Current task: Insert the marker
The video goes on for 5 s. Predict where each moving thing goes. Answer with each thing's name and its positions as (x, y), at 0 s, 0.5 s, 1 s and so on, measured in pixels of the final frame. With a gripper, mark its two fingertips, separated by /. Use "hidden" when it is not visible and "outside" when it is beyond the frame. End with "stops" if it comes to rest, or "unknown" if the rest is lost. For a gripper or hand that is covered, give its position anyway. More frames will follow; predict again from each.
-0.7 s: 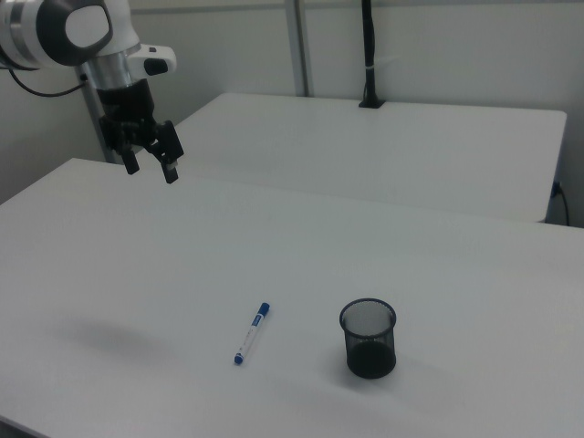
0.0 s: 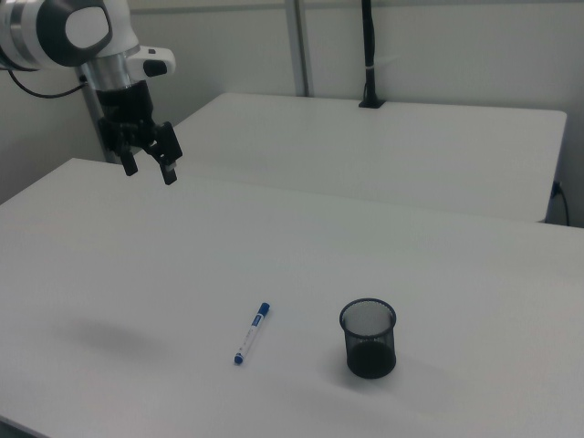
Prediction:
blue and white marker: (252, 334) (252, 334) (252, 334) (252, 334) (252, 334) (252, 334) (254, 330) (267, 318) (315, 289) (362, 259) (372, 291)
gripper: (172, 182)/(136, 174) (175, 186)/(139, 178) (222, 217)/(183, 209) (264, 261)/(224, 254) (276, 303)/(239, 296) (273, 320)/(253, 317) (269, 318)/(259, 317) (281, 298)/(273, 297) (335, 241)/(327, 240) (378, 232)/(370, 230) (394, 264)/(386, 261)

